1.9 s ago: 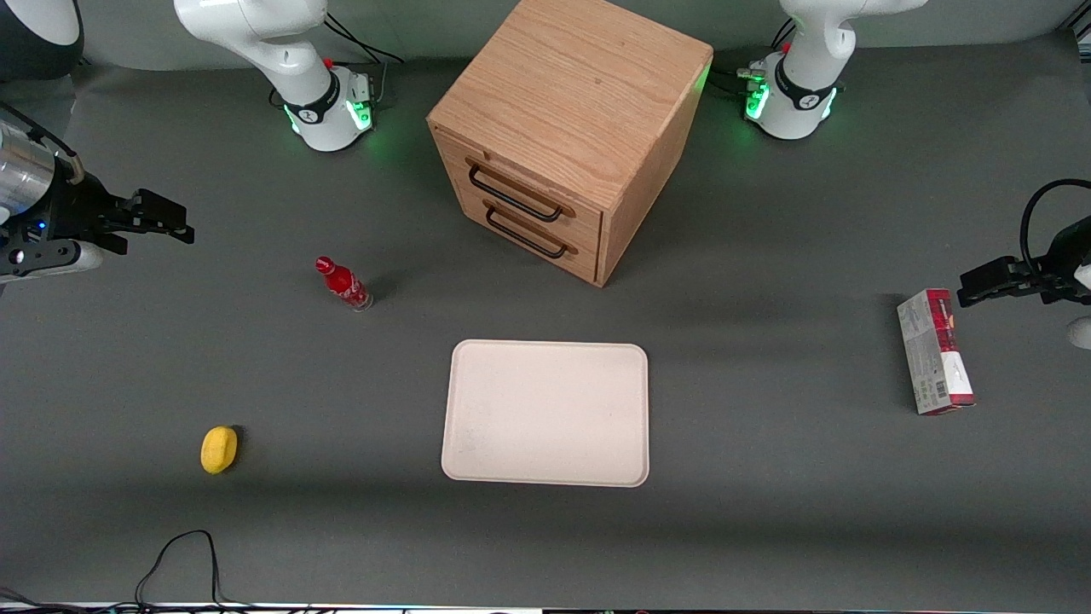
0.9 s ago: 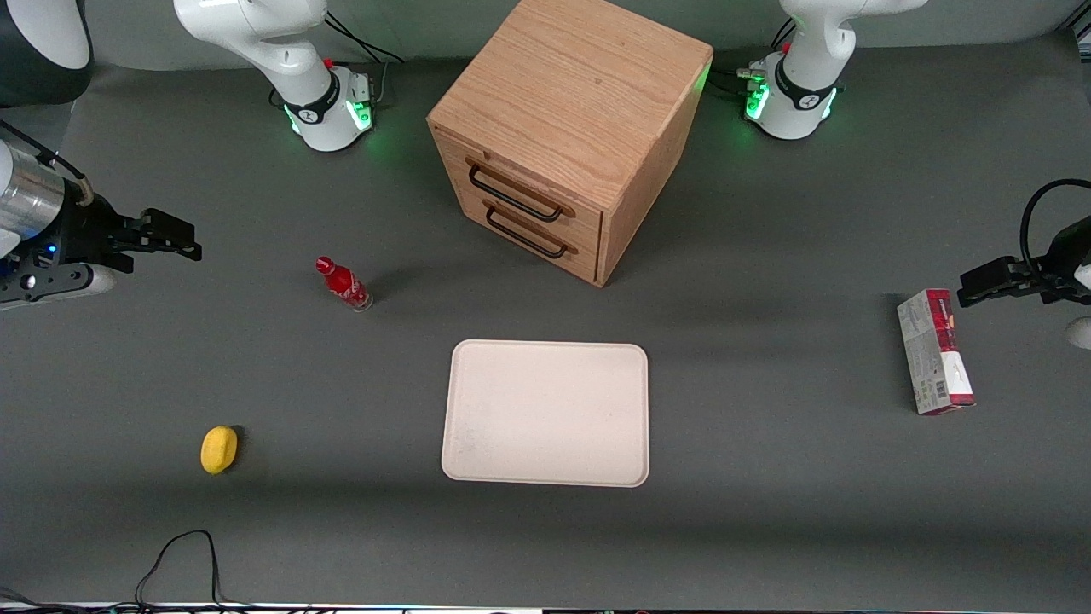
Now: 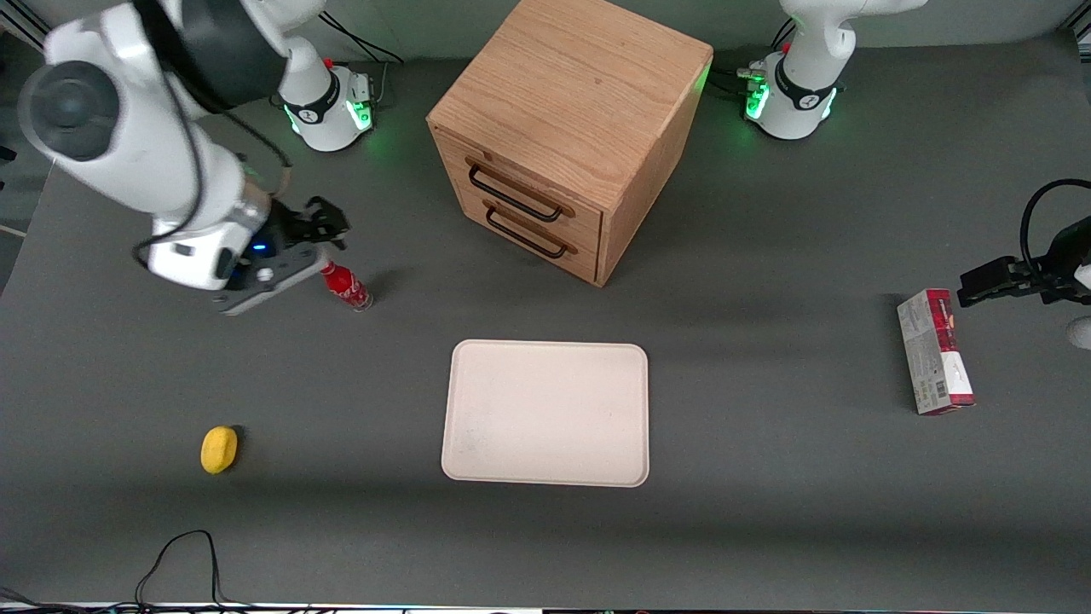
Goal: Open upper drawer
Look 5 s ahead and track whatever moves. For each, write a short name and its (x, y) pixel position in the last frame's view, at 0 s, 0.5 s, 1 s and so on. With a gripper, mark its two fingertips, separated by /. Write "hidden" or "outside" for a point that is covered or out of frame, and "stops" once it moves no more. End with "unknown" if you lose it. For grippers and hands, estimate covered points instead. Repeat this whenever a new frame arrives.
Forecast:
gripper: (282, 276)/(339, 246) (388, 262)/(427, 216) (455, 250)/(480, 200) (480, 233)/(501, 182) (487, 231)/(507, 180) (490, 231)/(510, 181) (494, 236)/(512, 186) (495, 239)/(512, 189) (498, 244)/(515, 195) (498, 249)/(515, 200) (489, 263)/(504, 213)

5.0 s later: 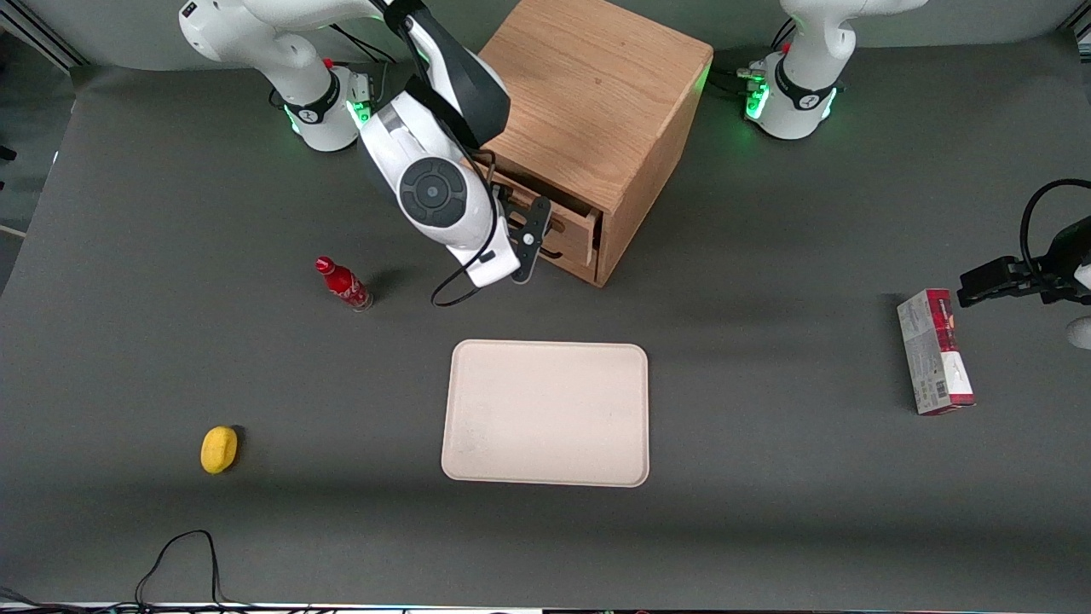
wooden upper drawer with black handle: (551, 152) (540, 166) (530, 181) (519, 196) (509, 211) (495, 231) (485, 245) stops
gripper: (489, 262)/(505, 212) (477, 280)/(495, 230) (469, 298)/(487, 249) (456, 319)/(475, 269) (447, 332)/(466, 281) (424, 352)/(444, 301) (411, 366)/(433, 315) (402, 376)/(426, 324) (355, 372)/(383, 319) (242, 312)/(288, 270) (198, 287)/(256, 273)

